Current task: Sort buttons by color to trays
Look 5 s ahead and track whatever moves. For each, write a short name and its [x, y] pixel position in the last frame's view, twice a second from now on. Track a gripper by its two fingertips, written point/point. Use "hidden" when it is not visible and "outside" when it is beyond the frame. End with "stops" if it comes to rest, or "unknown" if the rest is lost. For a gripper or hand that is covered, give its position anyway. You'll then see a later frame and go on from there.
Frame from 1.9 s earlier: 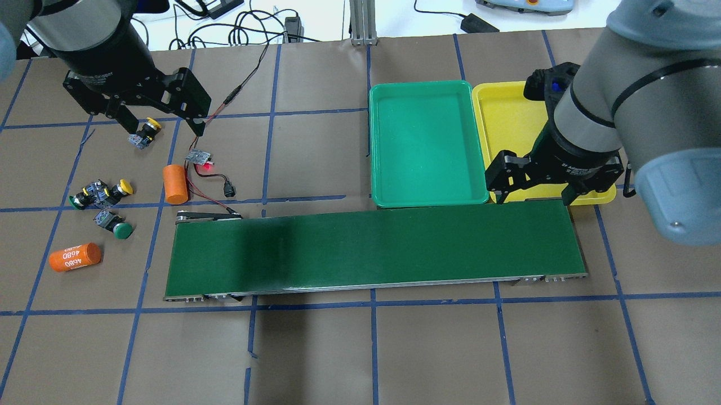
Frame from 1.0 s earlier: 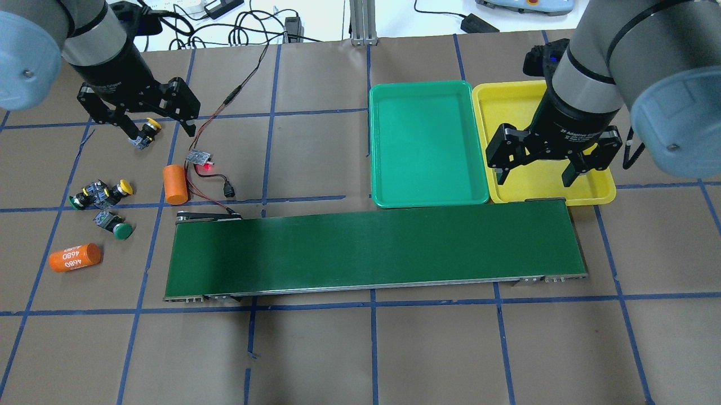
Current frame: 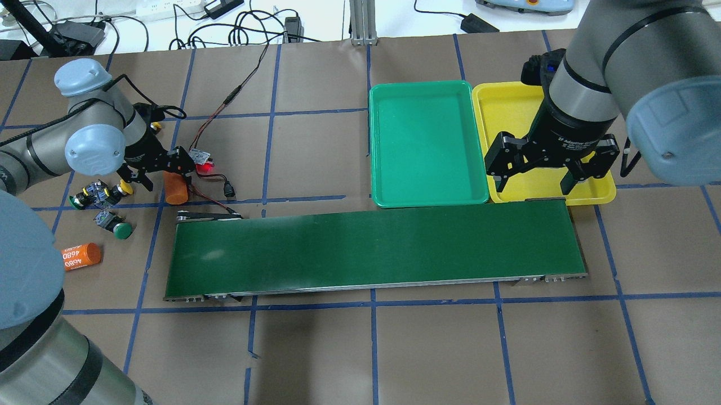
plain orange cylinder: [176, 183] [167, 186] [157, 179] [199, 223] [217, 257] [233, 251] [249, 243] [259, 243] [267, 244] [277, 244] [286, 245]
robot's left gripper: [152, 187]/[189, 181] [161, 192]/[181, 187] [151, 190]/[172, 178] [192, 230]/[211, 214] [208, 272]/[225, 253] [196, 252]/[226, 221] [103, 228]/[151, 209] [60, 213]/[107, 205] [86, 213]/[127, 204] [96, 223]/[127, 215] [98, 222]/[122, 216]
robot's right gripper: [501, 187]/[560, 189] [500, 189]/[560, 191] [500, 190]/[560, 192] [500, 195]/[559, 197] [500, 202]/[560, 204] [499, 207]/[559, 209] [499, 209]/[558, 211] [499, 210]/[558, 212] [499, 214]/[558, 216] stops

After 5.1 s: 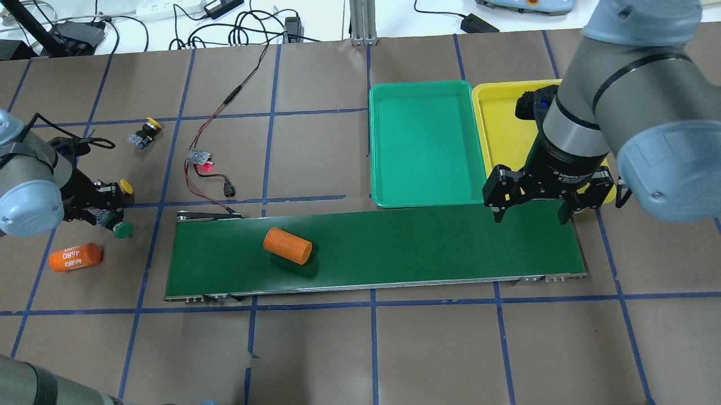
plain orange cylinder: [287, 245] [298, 245] [308, 244] [318, 244] [328, 243] [338, 243] [348, 242] [357, 242] [367, 241] [376, 241] [386, 240]
orange cylinder with white numbers: [74, 258] [74, 258] [74, 258] [74, 258] [74, 258] [74, 258] [74, 258] [72, 259] [66, 264] [70, 263] [149, 229]
green push button: [114, 223] [126, 209] [192, 212] [231, 236] [241, 243] [252, 250] [261, 249] [270, 248] [280, 248] [290, 246] [300, 246]
robot's left gripper: [98, 222]/[122, 215] [105, 208]/[131, 200] [182, 199]/[208, 200] [217, 228]/[242, 233] [200, 217]/[240, 226] [115, 185]/[156, 190] [54, 224]/[87, 234] [68, 241]/[94, 259] [76, 249]/[95, 263] [83, 245]/[100, 255] [161, 207]/[177, 220]
robot's right gripper: [499, 217]/[558, 219] [499, 217]/[557, 219] [499, 217]/[558, 219] [500, 218]/[558, 219] [500, 218]/[559, 219] [499, 215]/[558, 217] [498, 206]/[557, 208] [499, 196]/[558, 205] [501, 188]/[559, 210] stops

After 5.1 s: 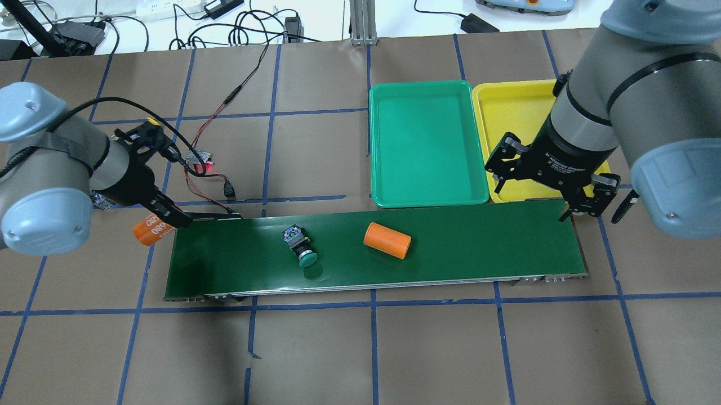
plain orange cylinder: [388, 240] [397, 240] [407, 239] [417, 239] [427, 238] [436, 237] [446, 237] [456, 237] [466, 235] [475, 235] [487, 234]
orange cylinder with white numbers: [157, 226] [204, 252] [228, 258] [236, 252] [244, 250] [254, 249] [263, 248] [272, 248] [282, 247] [291, 246] [301, 246]
green push button: [301, 246] [310, 245] [321, 245] [330, 244] [339, 244] [349, 244] [359, 243] [368, 242] [378, 242] [387, 241] [397, 240]
green push button with yellow band: hidden hidden hidden [89, 195] [89, 195] [89, 195] [88, 191] [85, 184] [104, 177] [174, 203] [207, 237]
robot's left gripper: [170, 210]/[186, 224] [217, 236]/[233, 253] [181, 199]/[211, 222] [100, 173]/[136, 180] [68, 179]/[100, 185] [58, 186]/[81, 201] [66, 192]/[85, 208] [71, 193]/[79, 201] [77, 174]/[88, 181] [152, 211]/[166, 217] [194, 244]/[205, 256]
robot's right gripper: [501, 189]/[558, 215] [499, 193]/[556, 216] [493, 207]/[551, 212] [492, 209]/[550, 211] [485, 208]/[542, 210] [479, 207]/[536, 208] [466, 209]/[521, 208] [437, 209]/[488, 206] [400, 212]/[448, 208] [380, 224]/[426, 217] [373, 231]/[417, 223]

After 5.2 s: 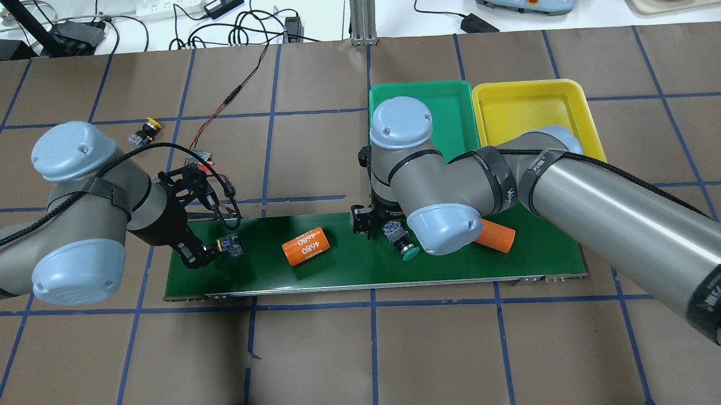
plain orange cylinder: [491, 234] [501, 233] [511, 233] [520, 232] [531, 231] [541, 230] [550, 228] [560, 227] [571, 227] [595, 230] [631, 243]
orange cylinder with white numbers: [305, 246] [315, 245] [325, 245] [335, 245] [345, 244] [355, 243] [365, 242] [375, 241] [385, 241] [394, 240] [404, 240]
green push button: [401, 240] [401, 246] [410, 232] [434, 178] [442, 145] [439, 142] [444, 150] stops
green push button with yellow band: [220, 250] [227, 257] [238, 258] [248, 257] [258, 256] [267, 255] [277, 254] [287, 254] [296, 254] [305, 253] [315, 253]
yellow push button: hidden hidden [113, 195] [113, 195] [113, 195] [108, 194] [107, 195] [155, 211] [219, 235] [239, 251] [250, 250]
robot's left gripper: [200, 247]/[209, 261] [186, 218]/[209, 248] [108, 178]/[138, 199] [86, 171]/[114, 187] [94, 184]/[119, 199] [107, 197]/[118, 204] [96, 193]/[106, 199] [159, 221]/[172, 225] [215, 240]/[230, 240] [220, 252]/[250, 251] [185, 196]/[229, 194]
robot's right gripper: [370, 234]/[413, 227] [384, 239]/[403, 235] [392, 222]/[412, 219] [428, 160]/[448, 160] [427, 128]/[445, 129] [428, 131]/[446, 133] [433, 138]/[451, 141] [431, 131]/[468, 138] [448, 123]/[489, 132] [472, 109]/[521, 120] [483, 128]/[537, 147]

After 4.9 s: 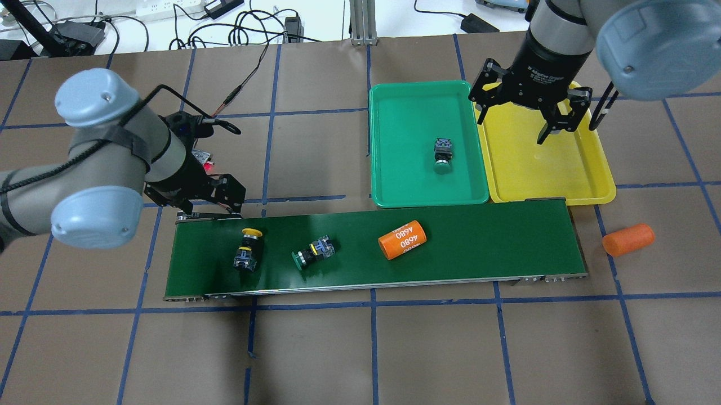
plain orange cylinder: [629, 240] [639, 257] [644, 265] stops
orange cylinder with white numbers: [402, 240] [411, 240] [421, 239] [431, 238] [440, 237] [449, 236] [458, 236] [467, 235] [476, 235] [486, 234] [494, 234]
green push button with yellow band: [313, 253] [322, 253] [332, 252] [342, 251] [351, 250] [360, 250] [369, 250] [378, 249] [388, 248] [397, 248] [404, 247]
yellow push button: [248, 250] [258, 250] [267, 249] [276, 248] [285, 248] [294, 247] [303, 246] [311, 245] [321, 245] [330, 245] [338, 245]
yellow push button: hidden [144, 133] [144, 133] [144, 133] [144, 133] [149, 149] [166, 193] [200, 240] [216, 255] [225, 253] [233, 253]
robot's left gripper: [194, 211]/[238, 210] [133, 140]/[173, 137] [116, 121]/[151, 124] [130, 134]/[160, 137] [141, 137]/[155, 139] [138, 146]/[153, 147] [165, 198]/[183, 197] [198, 246]/[218, 244] [204, 255]/[225, 254] [170, 191]/[219, 189] [164, 137]/[222, 137]
robot's right gripper: [483, 120]/[537, 138] [484, 142]/[538, 164] [488, 152]/[541, 179] [490, 171]/[540, 204] [490, 172]/[538, 206] [490, 174]/[536, 209] [482, 183]/[523, 221] [453, 186]/[486, 227] [422, 198]/[451, 237] [414, 207]/[439, 244] [410, 217]/[434, 252]

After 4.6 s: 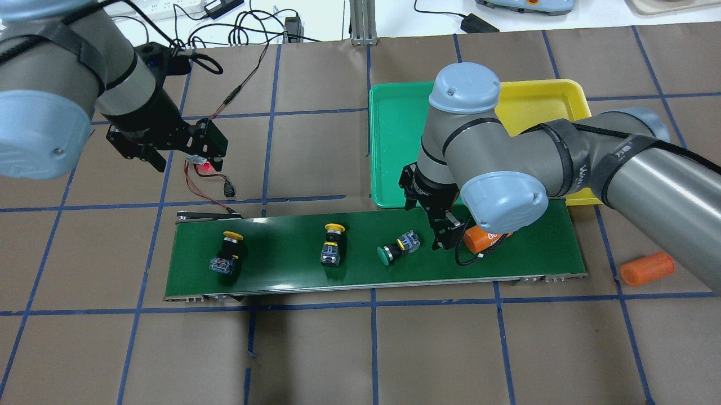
orange cylinder with white numbers: [488, 234] [496, 233] [505, 233] [514, 231] [524, 231] [533, 229] [543, 229] [553, 228] [565, 227] [587, 225] [608, 222]
green push button with yellow band: [399, 247] [405, 246] [409, 239] [413, 215] [428, 189] [439, 136] [424, 134] [409, 131] [397, 129] stops
yellow push button: [332, 245] [340, 245] [348, 244] [358, 243] [367, 243] [377, 242] [387, 241] [396, 241] [405, 241] [414, 240] [423, 240]
yellow push button: [228, 253] [235, 253] [242, 253] [252, 252] [261, 252] [270, 251] [280, 250] [290, 250] [299, 250] [308, 249] [318, 248]
robot's left gripper: [168, 172]/[219, 170] [162, 129]/[220, 129] [156, 98]/[214, 98] [155, 94]/[214, 93] [158, 96]/[216, 95] [158, 93]/[216, 92] [167, 92]/[224, 89] [166, 88]/[223, 84] stops
robot's right gripper: [412, 209]/[437, 246] [410, 220]/[434, 254] [410, 225]/[425, 247] [417, 207]/[426, 221] [431, 181]/[443, 194] [439, 128]/[453, 138] [431, 120]/[458, 136] [435, 102]/[476, 119] [450, 122]/[501, 133] [430, 185]/[481, 191] [421, 206]/[469, 209]

